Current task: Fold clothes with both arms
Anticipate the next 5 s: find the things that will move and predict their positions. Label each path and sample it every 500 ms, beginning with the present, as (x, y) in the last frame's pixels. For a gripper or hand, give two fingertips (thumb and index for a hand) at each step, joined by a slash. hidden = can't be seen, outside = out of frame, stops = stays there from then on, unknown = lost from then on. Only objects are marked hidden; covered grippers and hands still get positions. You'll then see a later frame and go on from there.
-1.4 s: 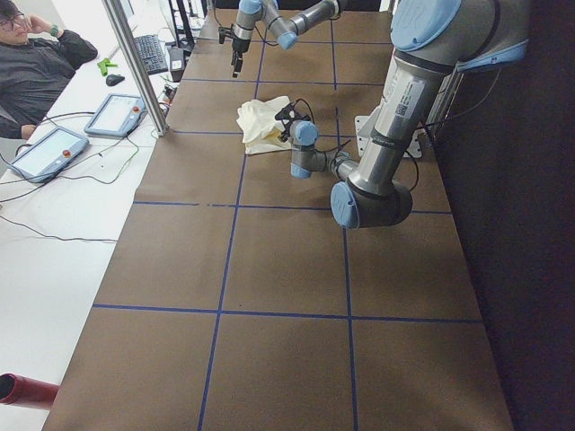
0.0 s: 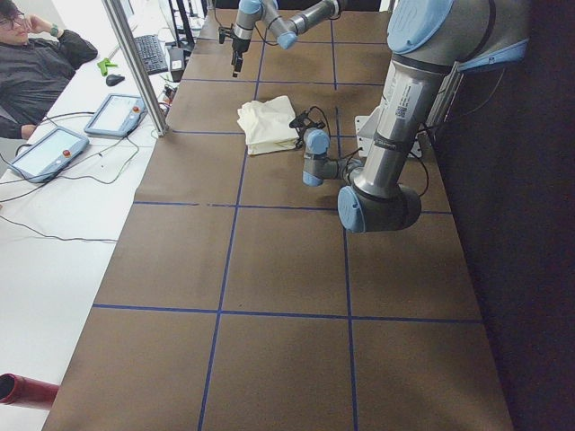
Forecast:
human hand on the right: (27, 31)/(18, 18) (27, 31)/(19, 18) (27, 31)/(19, 18) (27, 31)/(19, 19) (27, 31)/(20, 21) (27, 31)/(20, 21) (26, 31)/(20, 22) (26, 32)/(21, 24) (26, 33)/(22, 26) (27, 35)/(24, 29) (28, 37)/(27, 32)
robot's left gripper: (299, 138)/(314, 125) (296, 140)/(312, 127) (295, 135)/(304, 116) (301, 133)/(305, 113) (303, 136)/(306, 116) (305, 123)/(307, 102) (299, 129)/(298, 109) (297, 138)/(294, 118) (296, 142)/(294, 123) (288, 136)/(286, 115) (265, 139)/(265, 117)
robot's right gripper: (234, 77)/(233, 66) (234, 78)/(233, 66) (234, 78)/(233, 67) (234, 78)/(233, 67) (234, 78)/(233, 67) (234, 78)/(233, 67) (234, 78)/(233, 67) (234, 78)/(233, 67) (234, 78)/(233, 67) (233, 74)/(232, 64) (232, 54)/(230, 44)

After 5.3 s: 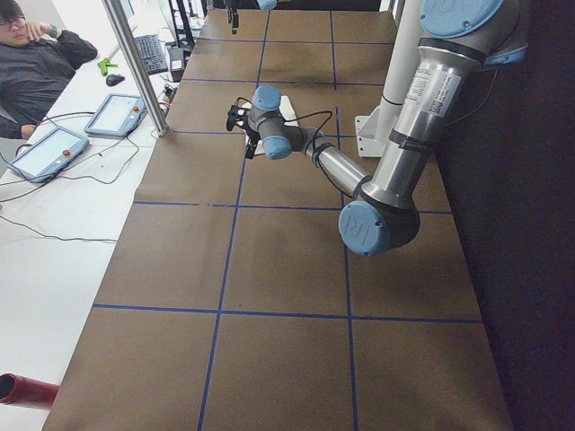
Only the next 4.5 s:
robot's left gripper: (246, 158)/(252, 138) (205, 219)/(220, 200) (203, 293)/(219, 265) (221, 341)/(233, 306) (229, 343)/(237, 306) (228, 340)/(236, 304) (223, 329)/(233, 294) (228, 328)/(236, 293) (233, 332)/(240, 297) (233, 331)/(240, 296)
robot's right gripper: (234, 34)/(230, 24) (245, 9)/outside (266, 6)/outside (275, 4)/outside (280, 4)/outside stops

